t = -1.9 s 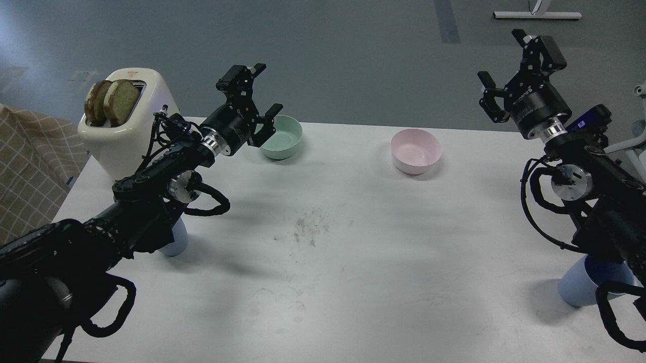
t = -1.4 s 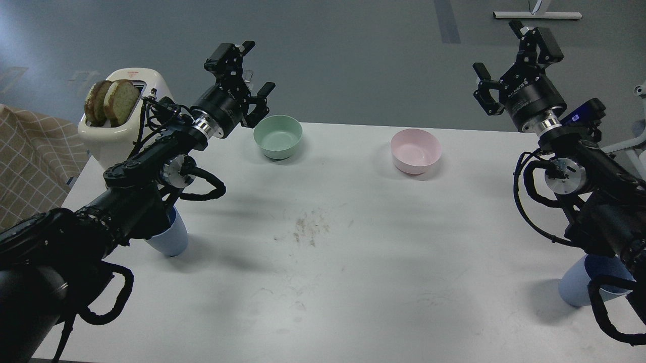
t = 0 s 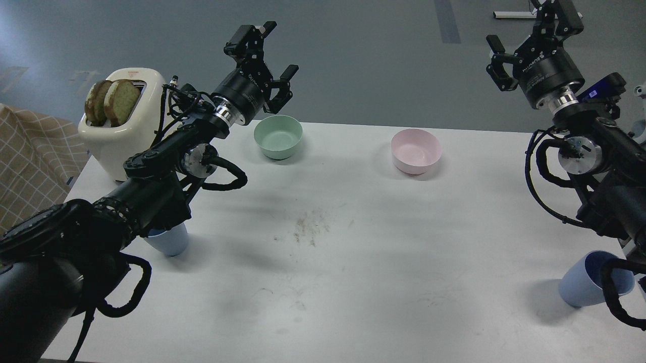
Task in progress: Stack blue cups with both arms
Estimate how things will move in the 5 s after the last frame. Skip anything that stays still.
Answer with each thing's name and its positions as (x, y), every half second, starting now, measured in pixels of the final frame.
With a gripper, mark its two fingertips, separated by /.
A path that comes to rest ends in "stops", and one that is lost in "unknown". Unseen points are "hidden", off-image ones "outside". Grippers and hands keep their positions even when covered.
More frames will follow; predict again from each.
blue cup: (161, 229) (161, 229) (161, 229) (161, 229) (161, 229) (161, 229) (161, 229) (161, 229) (162, 229) (165, 230) (173, 220)
robot's left gripper: (271, 25)/(292, 64) (269, 16)/(292, 56) (275, 11)/(298, 52) (277, 1)/(299, 44) outside/(290, 1) (240, 36)/(218, 41) (182, 168)/(154, 148) (176, 201)/(148, 184) (165, 215)/(140, 201) (162, 215)/(154, 211) (158, 214)/(158, 214)
robot's right gripper: outside/(492, 35) outside/(486, 33) outside/(480, 27) outside/(480, 24) outside/(481, 22) outside/(475, 25) outside/(471, 31) outside/(470, 37) stops

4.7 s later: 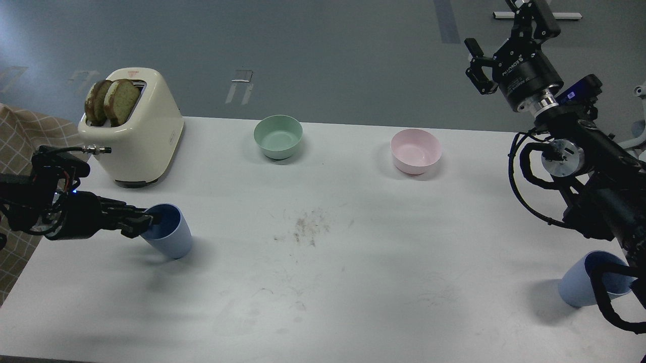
blue cup: (168, 231) (178, 212) (253, 155) (320, 178) (361, 210) (370, 232) (370, 237) stops
robot's left gripper: (158, 215)/(158, 215) (166, 196)/(166, 196) (239, 135)/(239, 135) (323, 158)/(323, 158) (365, 192)/(365, 192) (370, 216)/(370, 216) (372, 219)/(372, 219) (373, 229)/(369, 211) (381, 221)/(370, 184) (398, 83)/(368, 65) outside/(331, 11)
robot's right gripper: outside/(470, 39) outside/(471, 38) outside/(481, 30) outside/(473, 7) outside/(469, 3) outside/(468, 4) outside/(469, 4) outside/(470, 4) outside/(475, 3) outside/(516, 6) (633, 15)/(617, 62)

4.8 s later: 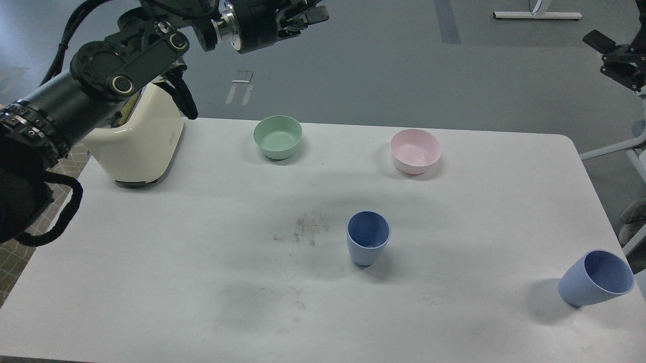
blue cup: (595, 278) (595, 278) (595, 278) (595, 278) (595, 278) (595, 278) (591, 278) (591, 240) (553, 181) (486, 153) (427, 162)
robot's left gripper: outside/(327, 10) outside/(351, 28) outside/(367, 35) (380, 5)/(374, 48) (383, 8)/(377, 50) (381, 10)/(376, 53) (380, 10)/(375, 52) (381, 8)/(375, 51) (378, 7)/(371, 49) (361, 1)/(354, 43) outside/(345, 38)
robot's right gripper: outside/(588, 32) outside outside outside (627, 270)/outside (606, 275)/(628, 281) (608, 282)/(608, 282) (611, 242)/(611, 242) (570, 177)/(570, 177) (502, 131)/(502, 131) (440, 160)/(440, 160)

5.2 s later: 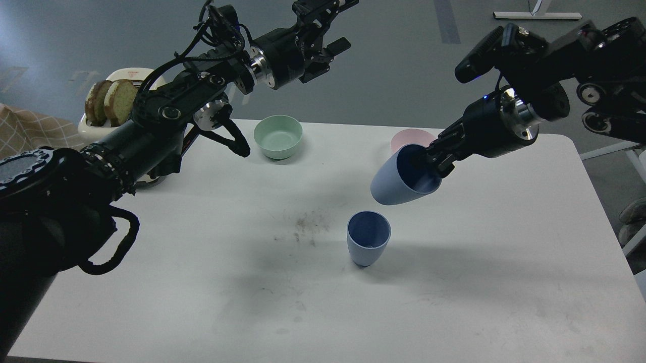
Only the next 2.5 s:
blue cup: (406, 175) (388, 209) (386, 216) (381, 219) (376, 223) (371, 226)
robot's left gripper: outside/(346, 39) outside/(342, 38) outside/(341, 38) outside/(340, 37) outside/(338, 36) outside/(331, 34)
robot's right gripper: (417, 164)/(417, 164) (396, 196)/(396, 196) (395, 203)/(395, 203) (395, 206)/(396, 203) (384, 217)/(402, 193) (400, 163)/(431, 142)

